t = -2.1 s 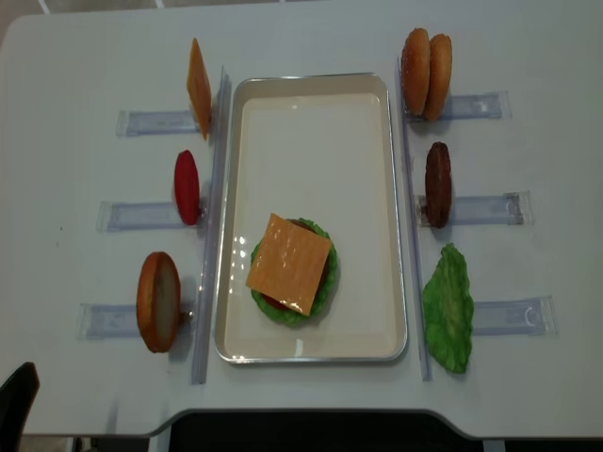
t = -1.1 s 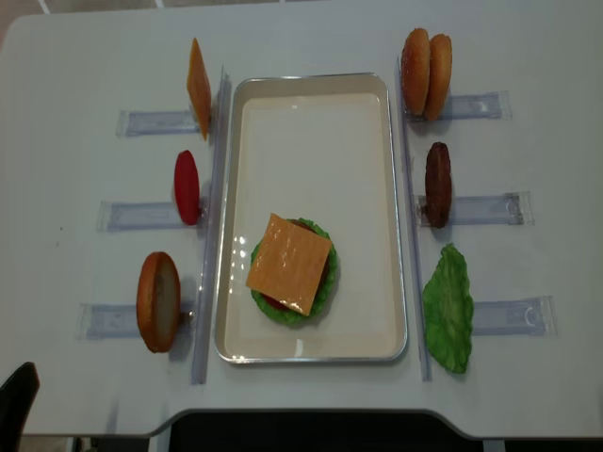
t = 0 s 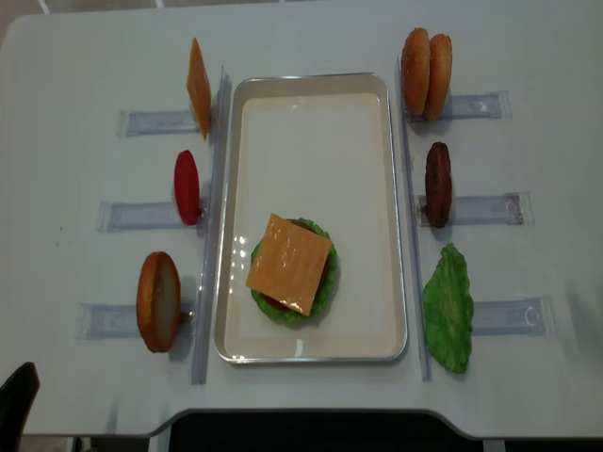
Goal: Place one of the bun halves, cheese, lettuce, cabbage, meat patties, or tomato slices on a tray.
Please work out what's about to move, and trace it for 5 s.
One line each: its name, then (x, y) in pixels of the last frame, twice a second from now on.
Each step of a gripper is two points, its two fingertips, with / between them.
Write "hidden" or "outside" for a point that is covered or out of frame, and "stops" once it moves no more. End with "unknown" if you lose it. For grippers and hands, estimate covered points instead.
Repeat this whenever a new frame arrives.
right gripper: outside (597, 63)/(601, 59) (579, 17)/(601, 11) outside outside outside outside (399, 28)/(453, 21) (392, 19)/(444, 12) (389, 37)/(440, 30) (390, 43)/(439, 35)

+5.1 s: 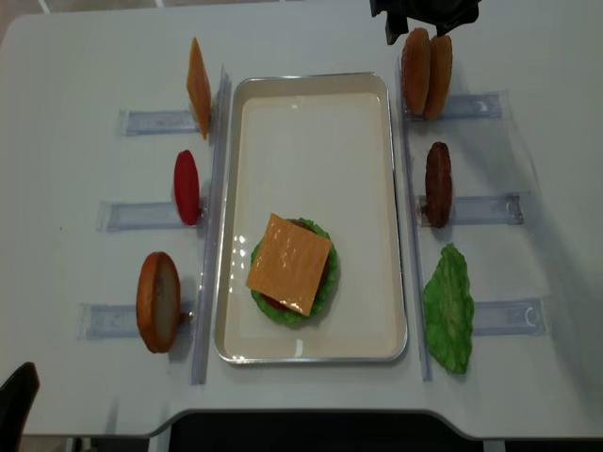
sesame top bun half: (416, 72) (416, 72) (413, 71) (409, 71) (401, 73) (383, 75) (360, 94) (326, 137) (293, 180) (273, 218) (274, 245)
right gripper: (390, 44)/(439, 36) (387, 52)/(437, 43) (389, 62)/(430, 54) (398, 63)/(421, 58) (389, 63)/(413, 59) (373, 60)/(398, 58) (350, 74)/(376, 74) (318, 116)/(344, 119) (287, 158)/(312, 163) (268, 195)/(292, 202) (268, 223)/(292, 228)

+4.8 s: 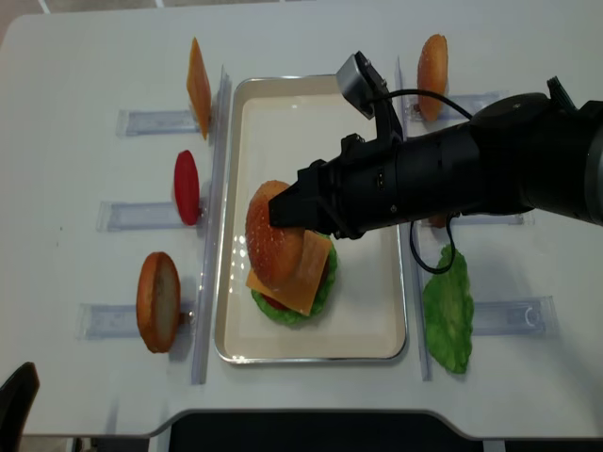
sesame top bun half: (275, 234) (271, 260) (279, 245) (280, 244) (278, 248) (277, 253) (276, 255) (279, 251) (283, 250) (287, 251) (289, 251)
right gripper: (269, 214)/(293, 219) (267, 236)/(291, 241) (275, 221)/(299, 227) (276, 219)/(300, 226) (275, 224)/(299, 231) (275, 229)/(298, 235) (275, 230)/(298, 237) (278, 226)/(301, 233) (279, 222)/(308, 231) (280, 217)/(317, 232) (283, 212)/(321, 227)

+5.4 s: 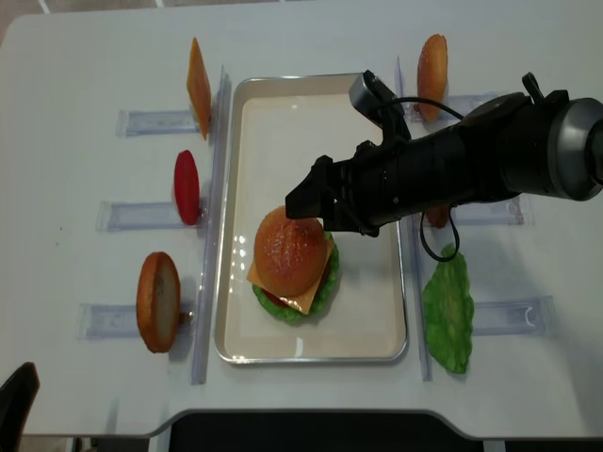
right gripper: (286, 207)/(324, 221) (295, 183)/(339, 191) (321, 158)/(371, 162) (377, 157)/(436, 146) (461, 146)/(522, 138) (531, 140)/(590, 141) (561, 203)/(596, 204) (590, 267)/(601, 268) outside outside outside

